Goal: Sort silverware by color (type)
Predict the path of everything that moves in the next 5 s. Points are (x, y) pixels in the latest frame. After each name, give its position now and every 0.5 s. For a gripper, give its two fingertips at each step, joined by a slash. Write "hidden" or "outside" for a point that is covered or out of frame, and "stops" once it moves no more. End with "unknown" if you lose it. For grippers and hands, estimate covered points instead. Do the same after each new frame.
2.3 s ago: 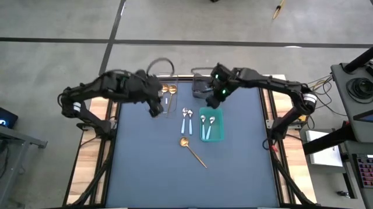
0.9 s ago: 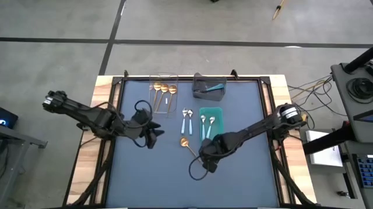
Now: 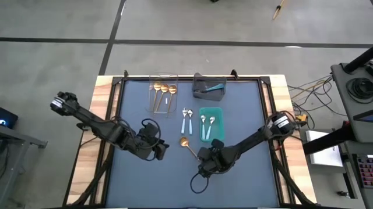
robot's left gripper: (164, 142)/(169, 145) (165, 140)/(169, 143) (165, 140)/(169, 143) (173, 145)/(177, 147) (182, 148)/(188, 149) (188, 157)/(191, 158) (187, 154)/(193, 155) (185, 148)/(191, 148) (185, 150)/(191, 150) (184, 150)/(188, 150) (185, 152)/(185, 152)
robot's right gripper: (204, 157)/(205, 155) (195, 168)/(195, 166) (197, 157)/(198, 155) (206, 128)/(207, 127) (218, 114)/(219, 112) (223, 112)/(223, 110) stops

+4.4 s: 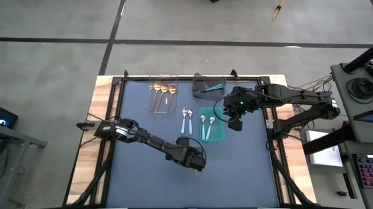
gold spoon: (188, 154) (187, 155) (186, 159) (180, 156) (168, 144) (156, 131) (156, 115) (161, 97) (165, 91) stops
robot's left gripper: (184, 150)/(188, 150) (185, 152)/(185, 152) (184, 155)/(184, 155) (185, 157)/(185, 157) (181, 144)/(181, 144) (158, 127)/(158, 127) (155, 109)/(155, 109) (162, 90)/(162, 90) (169, 87)/(169, 87) stops
robot's right gripper: (223, 114)/(224, 112) (223, 114)/(224, 111) (223, 114)/(224, 111) (226, 112)/(226, 110) (228, 111)/(228, 109) (224, 110)/(225, 108) (213, 98)/(214, 96) (210, 96)/(210, 94) stops

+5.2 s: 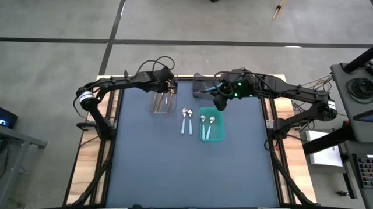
robot's left gripper: (165, 88)/(165, 88) (164, 92)/(164, 92) (163, 94)/(163, 94) (165, 93)/(165, 93) (166, 96)/(166, 96) (165, 96)/(166, 96) (167, 91)/(167, 92) (172, 92)/(173, 93) (178, 113)/(179, 113) (168, 130)/(169, 131) (156, 118)/(156, 119)
robot's right gripper: (210, 93)/(211, 92) (210, 93)/(211, 92) (210, 92)/(212, 91) (211, 91)/(212, 90) (211, 91)/(212, 90) (211, 91)/(212, 90) (211, 91)/(212, 90) (214, 101)/(216, 100) (214, 114)/(215, 112) (200, 126)/(201, 124) (186, 130)/(188, 129)

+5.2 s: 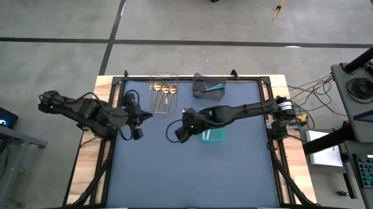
robot's left gripper: (153, 115)/(153, 115) (147, 110)/(147, 110) stops

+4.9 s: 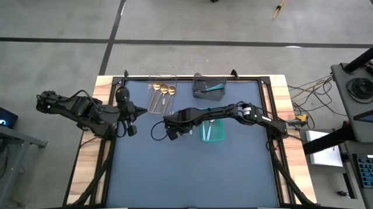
silver spork with light blue handle: hidden hidden (180, 123) (180, 123) (180, 123) (181, 122) (180, 124) (182, 123) (190, 119) (204, 116) (212, 121)
robot's right gripper: (182, 129)/(182, 129) (182, 133)/(182, 133) (179, 126)/(181, 125) (178, 126)/(183, 123) (179, 127)/(183, 124) (180, 127)/(182, 126) (180, 127)/(180, 126) (181, 126)/(182, 126) (188, 123)/(188, 122) (204, 116)/(205, 116) (211, 123)/(212, 123)

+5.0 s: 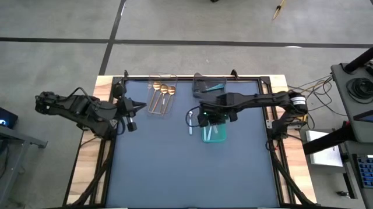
robot's left gripper: (147, 104)/(147, 104) (150, 94)/(150, 94) (151, 87)/(151, 87) (155, 84)/(155, 84) (155, 83)/(155, 83) (155, 83)/(155, 83) (155, 87)/(155, 87) (161, 95)/(161, 95) (177, 100)/(177, 100) (187, 120)/(187, 120) (191, 124)/(191, 124)
robot's right gripper: (211, 123)/(212, 123) (211, 128)/(212, 128) (209, 127)/(210, 127) (209, 127)/(210, 127) (208, 127)/(210, 127) (207, 127)/(210, 126) (197, 118)/(200, 117) (201, 105)/(203, 103) (214, 96)/(215, 94) (220, 98)/(221, 95) (220, 98)/(221, 95)

